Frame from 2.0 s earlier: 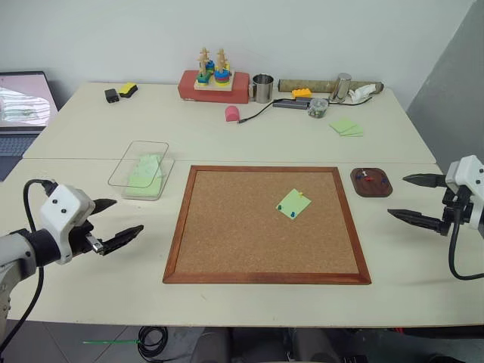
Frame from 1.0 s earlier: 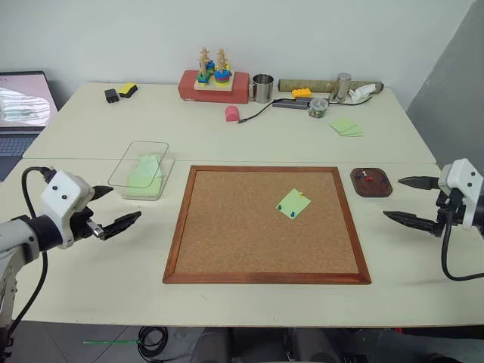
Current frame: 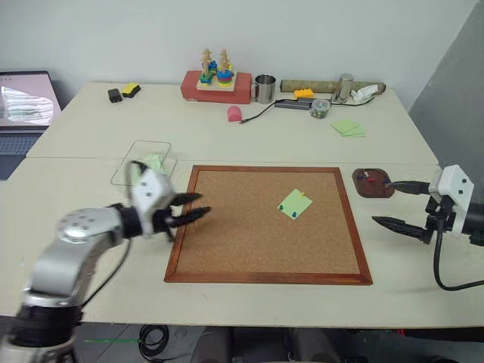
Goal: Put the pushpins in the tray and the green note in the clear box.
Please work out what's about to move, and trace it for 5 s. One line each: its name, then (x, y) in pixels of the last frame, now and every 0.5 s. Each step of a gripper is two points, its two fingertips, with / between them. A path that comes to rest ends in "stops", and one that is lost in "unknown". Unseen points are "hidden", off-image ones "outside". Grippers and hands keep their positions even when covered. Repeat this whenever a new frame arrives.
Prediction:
yellow pushpin: (300, 194) (300, 194) (300, 194) (300, 194) (300, 194) hidden hidden hidden hidden hidden (371, 182)
left gripper: (211, 208)/(203, 195) (256, 218)/(254, 216) (260, 220)/(258, 218) stops
right gripper: (371, 217)/(384, 185) (327, 212)/(343, 185) (302, 200)/(318, 180) (298, 197)/(307, 186) (296, 195)/(299, 191) (301, 191)/(302, 189) (312, 177)/(312, 175) (372, 183)/(374, 181) (368, 185)/(377, 179) (327, 203)/(337, 190) (292, 217)/(301, 202)

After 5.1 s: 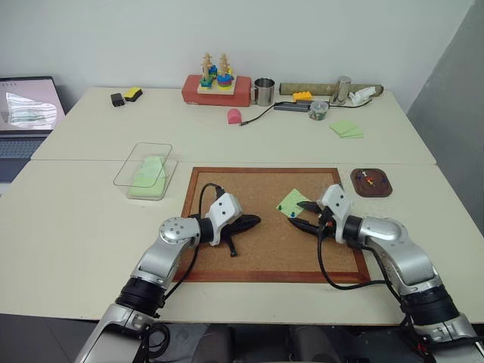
blue pushpin: (293, 214) (291, 211) (289, 208) hidden hidden hidden (374, 191) stops
green paper note: (293, 204) (294, 204) (295, 204) (295, 204) (295, 204) (295, 204) (295, 204) (295, 204) (295, 204) (295, 196) (296, 192)
left gripper: (262, 219)/(260, 218) (262, 219)/(260, 218) (262, 219)/(260, 218) (262, 219)/(260, 218) (262, 219)/(260, 218) (262, 220)/(261, 219) (262, 220)/(261, 219) (262, 220)/(261, 219) (262, 220)/(261, 219) (262, 220)/(261, 219) (251, 212)/(247, 207)
right gripper: (287, 219)/(296, 203) (286, 216)/(292, 205) (285, 210)/(288, 205) (309, 199)/(311, 196) (357, 186)/(358, 183) (365, 183)/(373, 178) (329, 195)/(342, 182) (291, 206)/(301, 192) (275, 209)/(282, 201) (275, 201)/(277, 198) (276, 203)/(277, 200)

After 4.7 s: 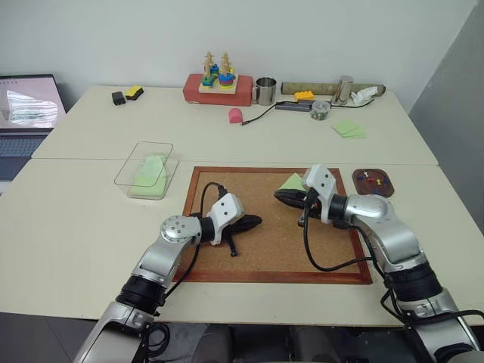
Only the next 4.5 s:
green pushpin: (278, 194) (281, 209) (274, 215) (266, 221) hidden hidden hidden hidden hidden hidden
green paper note: (294, 189) (297, 195) (288, 198) (278, 201) (272, 203) (265, 203) (265, 204) (267, 205) (199, 175) (132, 144)
left gripper: (262, 220)/(261, 219) (241, 204)/(234, 197) (259, 203)/(253, 198) (278, 203)/(272, 199) (278, 201)/(277, 199) (271, 199)/(270, 198) (271, 201)/(269, 200) (273, 202)/(271, 200) (205, 171)/(203, 169) (136, 140)/(134, 138)
right gripper: (274, 195)/(275, 192) (278, 210)/(278, 207) (270, 217)/(271, 213) (263, 223)/(263, 220) (262, 219)/(262, 216) (304, 198)/(304, 195) (368, 178)/(369, 176) (363, 179)/(374, 173) (316, 175)/(325, 159) (269, 171)/(275, 144)

